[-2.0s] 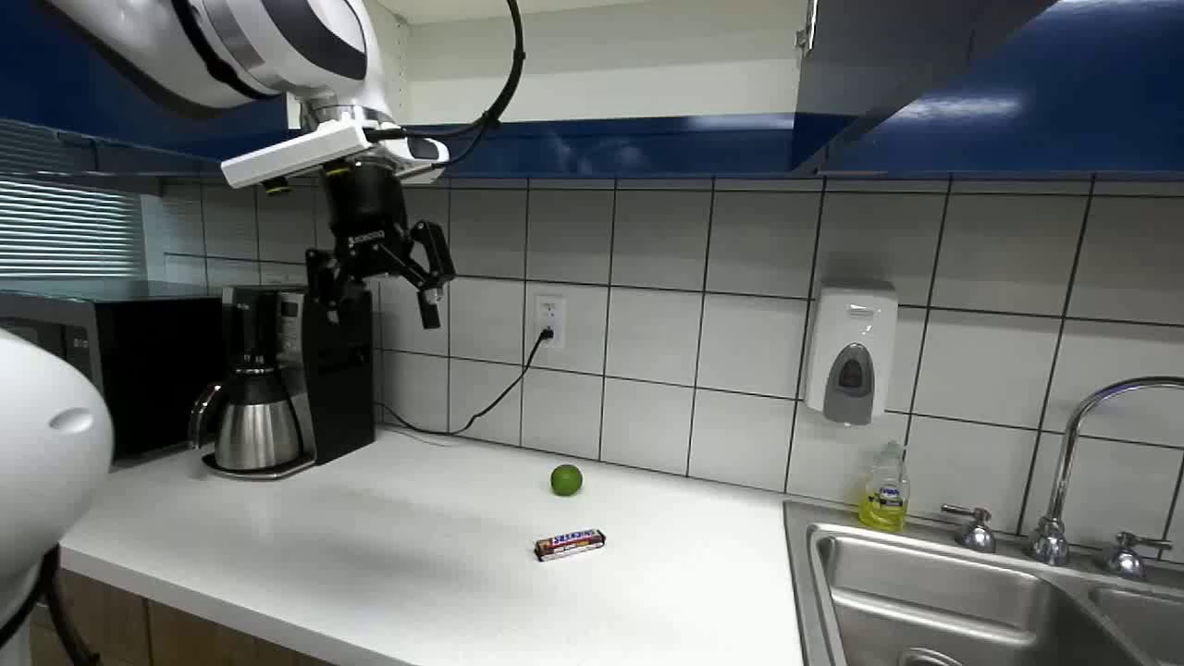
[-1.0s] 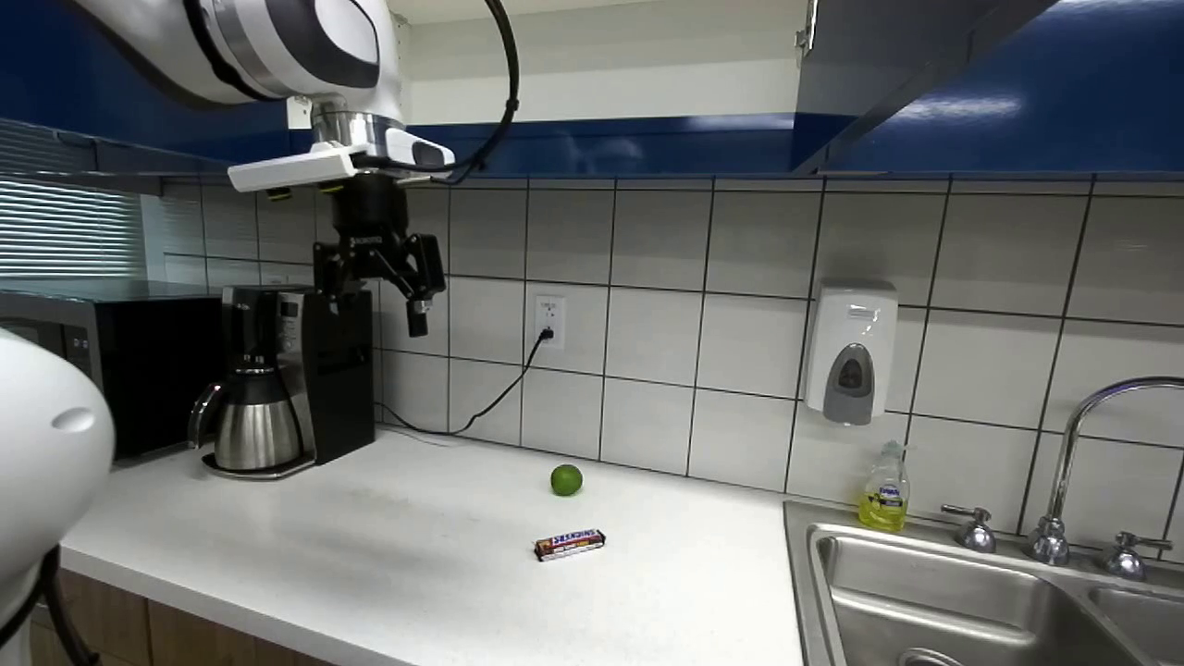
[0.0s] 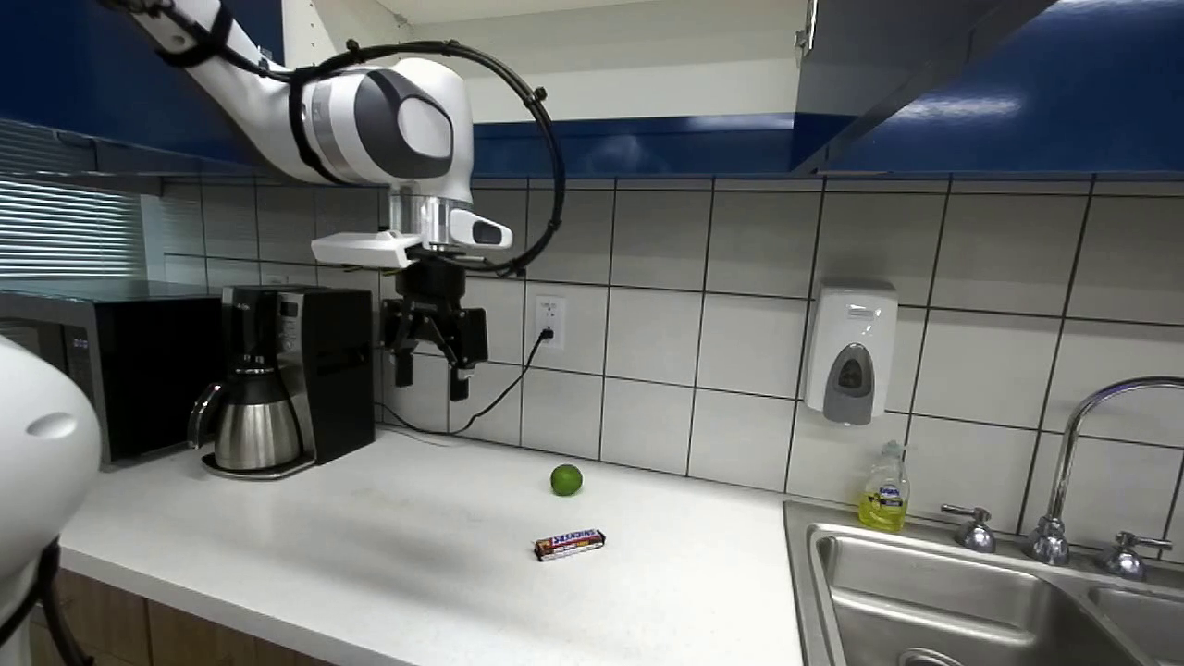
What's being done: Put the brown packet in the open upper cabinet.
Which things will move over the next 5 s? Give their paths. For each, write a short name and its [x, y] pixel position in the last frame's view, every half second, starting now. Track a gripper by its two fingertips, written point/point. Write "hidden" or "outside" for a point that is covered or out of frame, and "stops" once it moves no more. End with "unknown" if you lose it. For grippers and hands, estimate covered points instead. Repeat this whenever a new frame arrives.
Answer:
gripper: [459, 397]/[405, 386] [494, 440]/[445, 426] [528, 473]/[481, 457] [553, 492]/[508, 477] [575, 506]/[532, 491] [585, 510]/[543, 495] [584, 510]/[543, 495] [570, 521]/[544, 498] [565, 524]/[547, 500] [568, 534]/[553, 511] [577, 542]/[562, 520]

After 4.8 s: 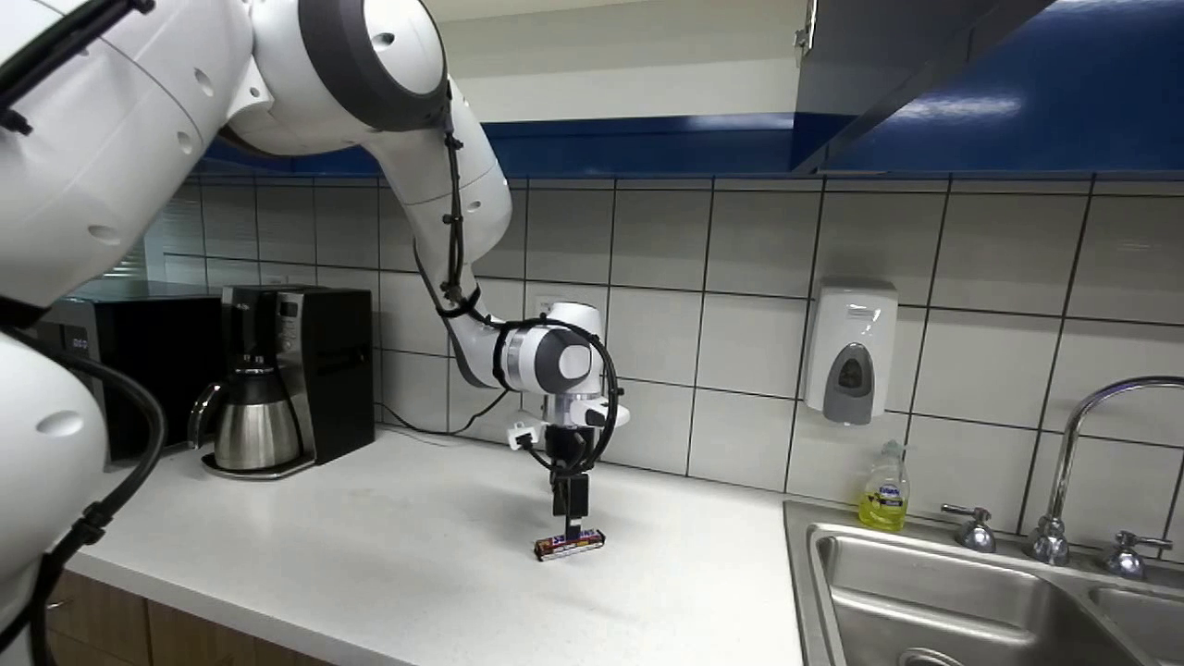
brown candy bar packet: [570, 544] [570, 544] [569, 543] [568, 542] [569, 536] [569, 517] [553, 509] [526, 513] [499, 488] [488, 428] [480, 363]
gripper: [574, 539]/[558, 517] [580, 546]/[564, 524] [580, 549]/[567, 532] [576, 547]/[572, 541] [577, 546]/[572, 539] [580, 521]/[572, 517] [565, 508]/[555, 506] [537, 513]/[525, 510] [510, 492]/[497, 489] [496, 437]/[483, 434] [490, 361]/[476, 359]

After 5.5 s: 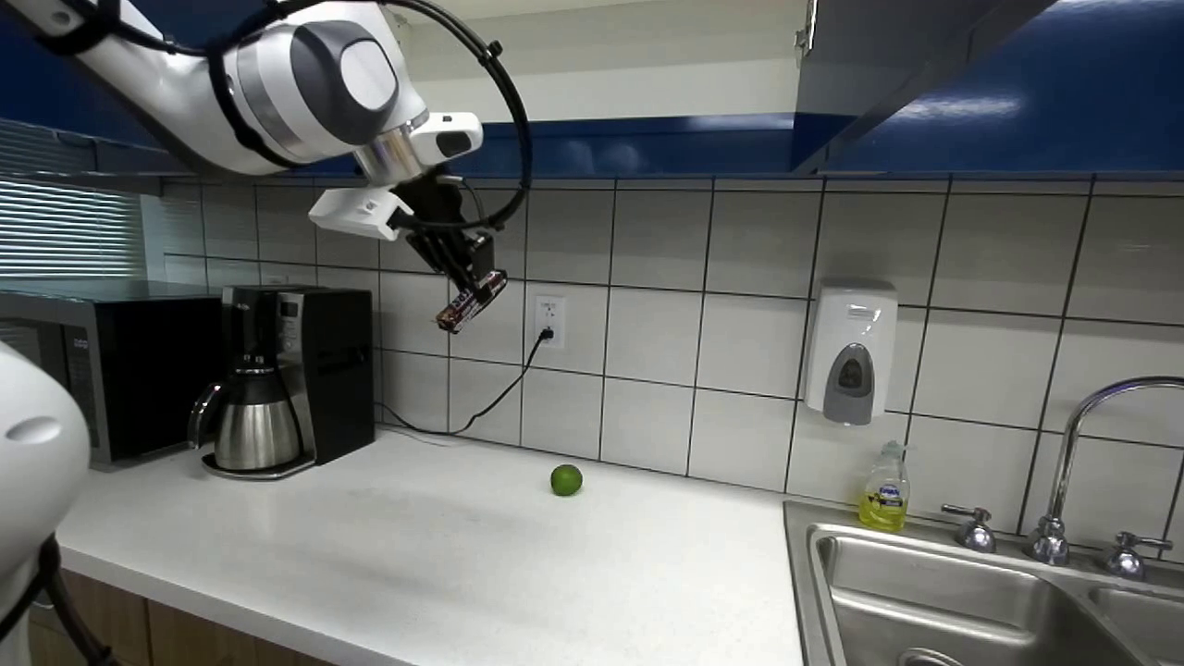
brown candy bar packet: [472, 302] [482, 238] [474, 180] [465, 135] [459, 97] [474, 77] [486, 68] [495, 67] [503, 76] [511, 103] [511, 122]
gripper: [486, 299]/[472, 296] [498, 237]/[484, 236] [492, 175]/[477, 177] [468, 123]/[454, 126] [472, 93]/[457, 98] [486, 70]/[472, 75] [499, 63]/[485, 67] [507, 56]/[494, 59] [516, 74]/[504, 76] [524, 100]/[513, 101] [539, 114]/[514, 117]

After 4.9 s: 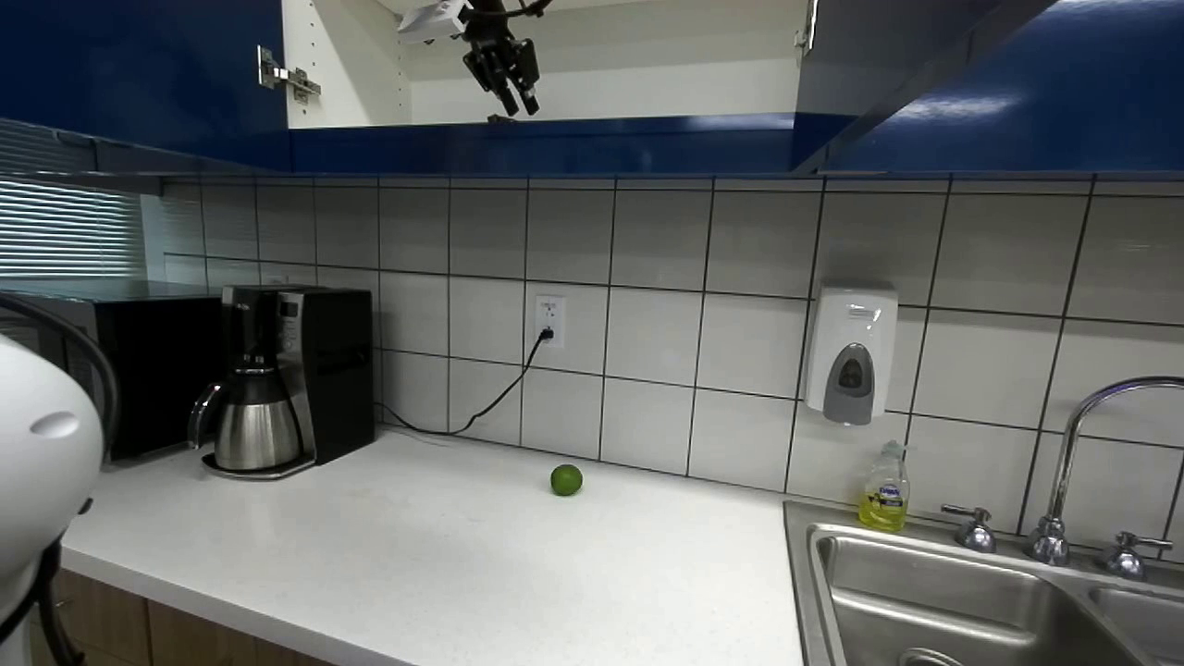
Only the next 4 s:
gripper: [534, 111]/[515, 113] [543, 113]/[508, 117] [544, 111]/[507, 115] [540, 101]/[501, 105] [522, 91]/[481, 93] [505, 107]/[460, 111] [495, 196]/[445, 205] [484, 308]/[428, 321] [465, 404]/[406, 414]

